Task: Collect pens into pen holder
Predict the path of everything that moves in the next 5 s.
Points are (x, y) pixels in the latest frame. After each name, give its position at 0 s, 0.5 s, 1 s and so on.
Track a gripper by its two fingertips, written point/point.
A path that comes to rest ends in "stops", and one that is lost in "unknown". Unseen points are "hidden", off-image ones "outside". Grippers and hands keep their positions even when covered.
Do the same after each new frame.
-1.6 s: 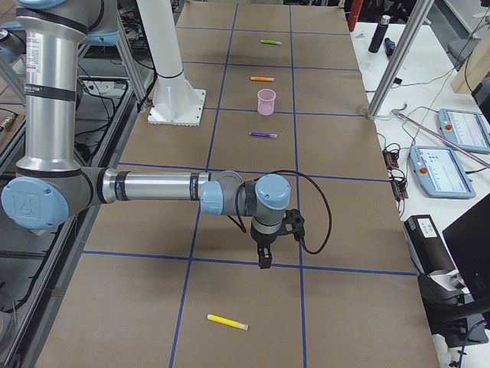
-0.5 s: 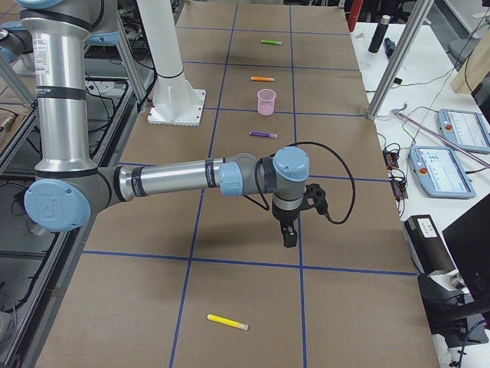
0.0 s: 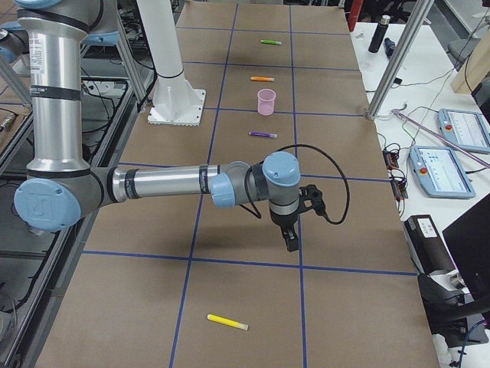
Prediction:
robot's right gripper: (282, 222)/(291, 247) (264, 244)/(271, 270) (253, 271)/(255, 300) (248, 299)/(245, 325) (243, 312)/(239, 335) (243, 318)/(240, 336) (244, 315)/(242, 332) (244, 316)/(241, 329) (241, 318)/(239, 331) stops

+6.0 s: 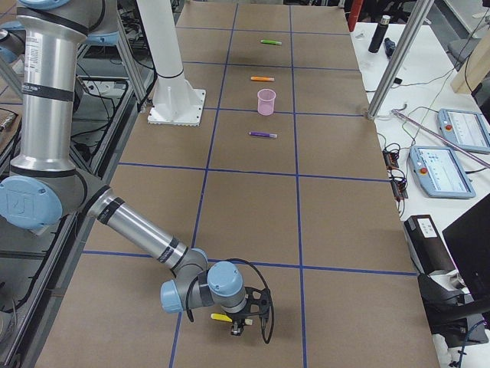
yellow pen: (231, 319) (255, 263) (280, 207) (303, 151) (292, 118) (281, 88) (273, 85) (272, 91) (270, 97) (268, 100) (266, 102)
robot's left gripper: outside outside outside outside/(288, 3) (297, 0)/(289, 6) (297, 2)/(289, 8) (297, 2)/(289, 8) (297, 2)/(289, 9) (297, 2)/(289, 9) (295, 7)/(288, 13) (287, 16)/(283, 22)
robot's right gripper: (245, 317)/(244, 322) (281, 272)/(282, 277) (309, 205)/(312, 209) (311, 142)/(313, 146) (305, 100)/(307, 103) (286, 80)/(287, 83) (277, 77)/(278, 80) (274, 79)/(275, 81) (271, 75)/(276, 82) (275, 69)/(282, 82) (292, 80)/(298, 94)

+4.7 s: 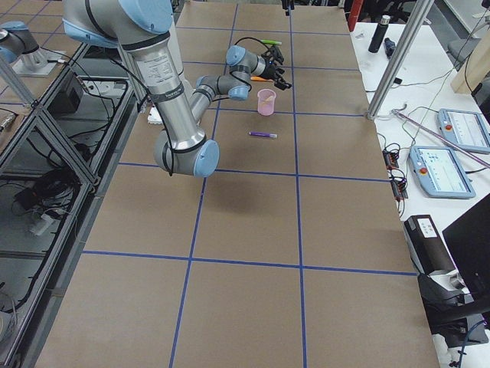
green pen: (271, 42) (271, 42) (271, 42) (271, 42) (271, 42) (271, 42) (271, 42) (275, 41) (280, 40) (284, 39) (288, 43)
robot's left gripper: (291, 11)/(287, 16) (283, 23)/(280, 29) (278, 31)/(275, 38) (277, 38)/(274, 44) (276, 40)/(274, 45) (276, 42)/(274, 46) (275, 44)/(274, 46) (275, 44)/(274, 46) (279, 43)/(278, 44) (290, 40)/(288, 41) (294, 41)/(292, 42)
robot's right gripper: (284, 73)/(290, 86) (299, 87)/(304, 102) (306, 97)/(310, 115) (305, 104)/(311, 121) stops

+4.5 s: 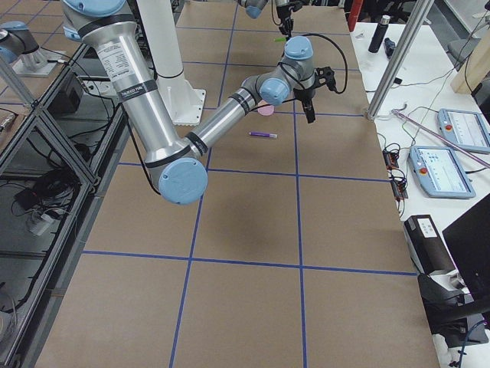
green pen: (284, 39) (288, 43) (278, 60) hidden hidden hidden hidden hidden hidden hidden hidden
robot's left gripper: (289, 40)/(288, 41) (294, 40)/(292, 41) (283, 62)/(280, 62) (279, 76)/(277, 77) (279, 79)/(276, 80) (281, 78)/(268, 81) (280, 64)/(268, 70) (284, 40)/(276, 47) (283, 25)/(278, 32) (282, 22)/(277, 29) (284, 20)/(279, 27)
robot's right gripper: (305, 104)/(310, 122) (304, 107)/(310, 124) (304, 106)/(310, 123) (304, 105)/(310, 122) (304, 105)/(310, 122) (303, 104)/(309, 122) (298, 104)/(301, 122) (288, 112)/(287, 127) (278, 123)/(277, 137) (272, 127)/(270, 139) (271, 133)/(270, 142)

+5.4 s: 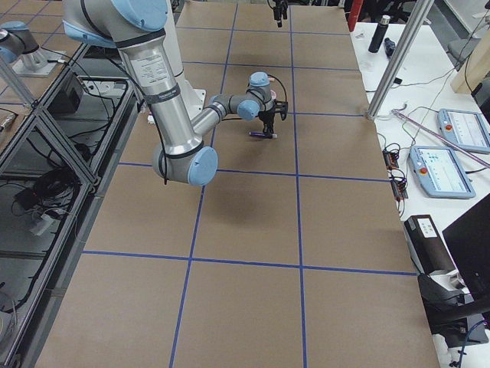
purple pen: (263, 135) (263, 133) (266, 126) (275, 109) (283, 89) (277, 90) (271, 92) (268, 95) stops
robot's left gripper: (284, 20)/(279, 27) (284, 20)/(280, 27) (284, 20)/(280, 27) (284, 22)/(279, 29) (284, 24)/(280, 31) (285, 25)/(281, 32) (285, 25)/(281, 33) (284, 26)/(280, 33) (277, 38)/(272, 45) (273, 56)/(271, 64) (272, 68)/(270, 77)
robot's right gripper: (271, 133)/(270, 138) (270, 134)/(269, 137) (271, 128)/(270, 131) (283, 108)/(282, 111) (291, 87)/(290, 90) (285, 80)/(284, 83) (281, 83)/(281, 86) (279, 73)/(276, 86) (286, 72)/(282, 87) (299, 82)/(296, 97) (302, 89)/(303, 106)

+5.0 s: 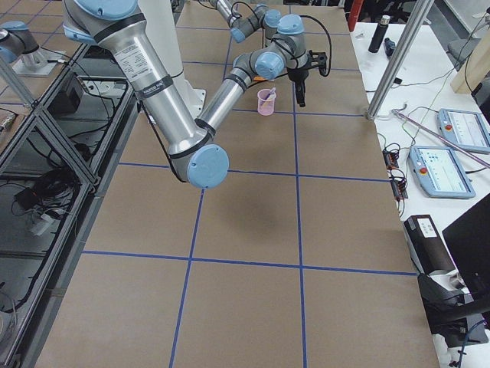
orange pen: (262, 79) (262, 79) (262, 79) (262, 79) (262, 79) hidden hidden hidden hidden hidden (266, 98)
robot's left gripper: (272, 68)/(270, 77) (270, 74)/(269, 80) (269, 75)/(268, 80) (271, 79)/(270, 83) (271, 80)/(270, 82) (272, 77)/(271, 78) (278, 72)/(277, 73) (280, 70)/(278, 70) (279, 74)/(277, 75) (278, 77)/(276, 78) (280, 74)/(269, 77)

